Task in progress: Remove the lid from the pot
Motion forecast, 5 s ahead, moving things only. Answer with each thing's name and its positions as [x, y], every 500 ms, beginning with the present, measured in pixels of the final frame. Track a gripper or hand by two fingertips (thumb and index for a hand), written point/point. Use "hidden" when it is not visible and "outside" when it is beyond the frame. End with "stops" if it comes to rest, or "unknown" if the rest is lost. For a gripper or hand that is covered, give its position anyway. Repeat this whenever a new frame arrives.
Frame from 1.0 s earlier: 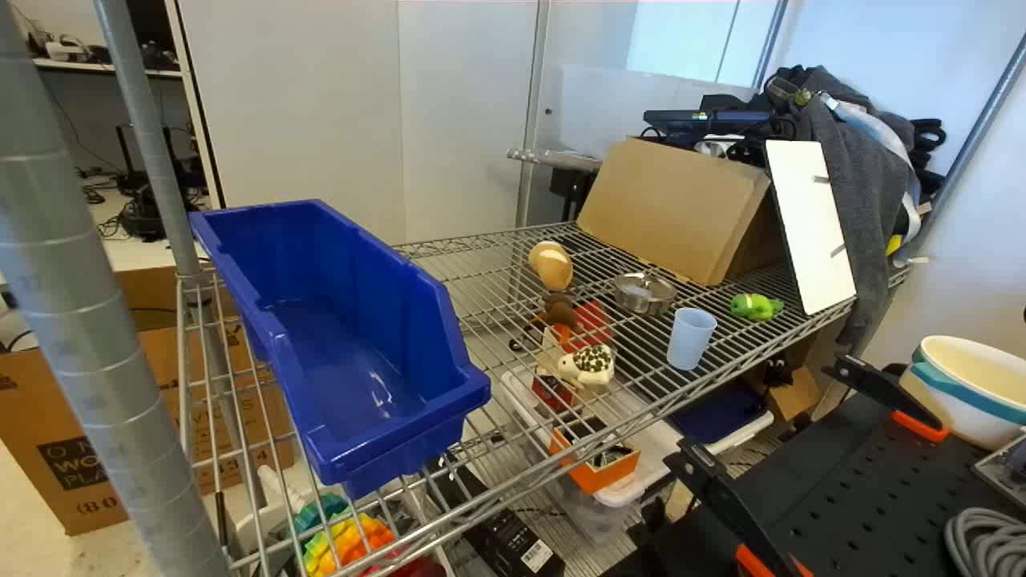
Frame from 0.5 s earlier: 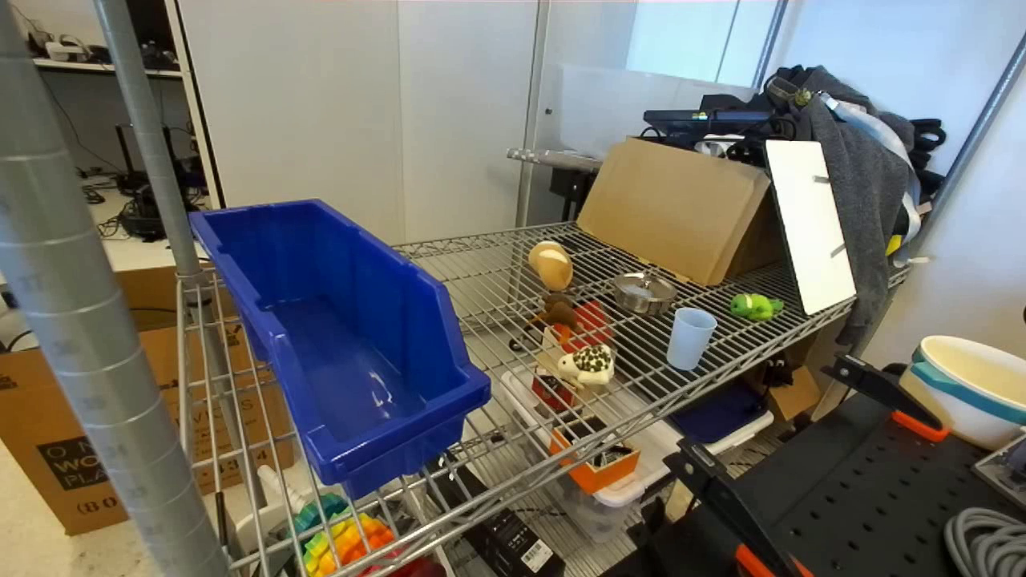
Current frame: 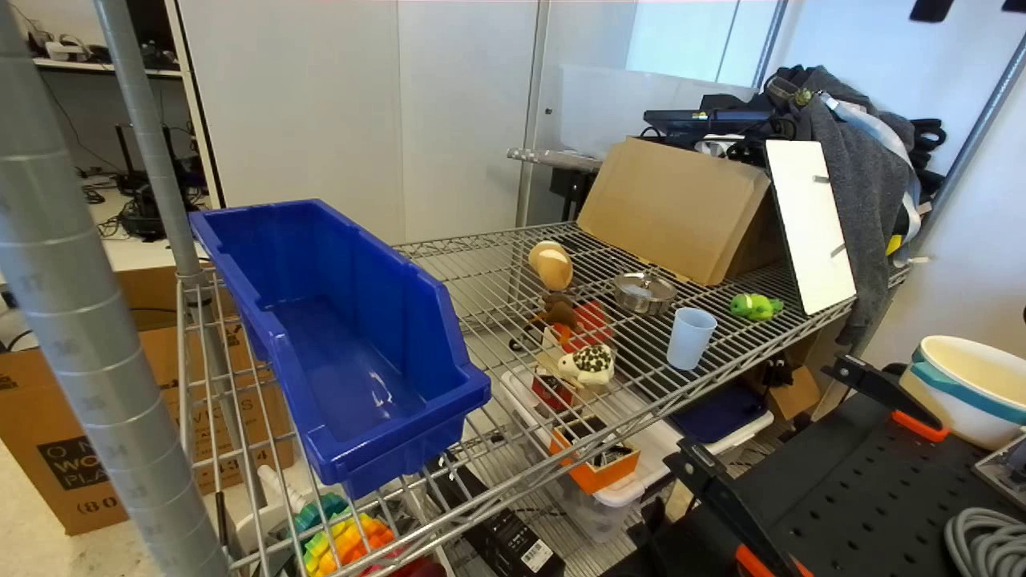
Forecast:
small metal pot lid: [644, 287] [644, 287] [644, 287] [644, 287] [644, 287] [644, 287] [644, 287] [646, 285] [669, 273] [721, 301] [737, 332]
human hand: outside outside [978, 303]/[956, 303] [963, 330]/[943, 330] [997, 347]/[979, 344] outside outside outside outside outside outside
gripper: [1017, 12]/[932, 23] [841, 117]/[769, 114] [726, 194]/[664, 193] [676, 250]/[619, 252] [669, 264]/[614, 267] [666, 276]/[612, 278] [658, 283]/[627, 284] [652, 281]/[641, 281] [669, 265]/[657, 265] [733, 296]/[720, 295] [747, 331]/[734, 331]

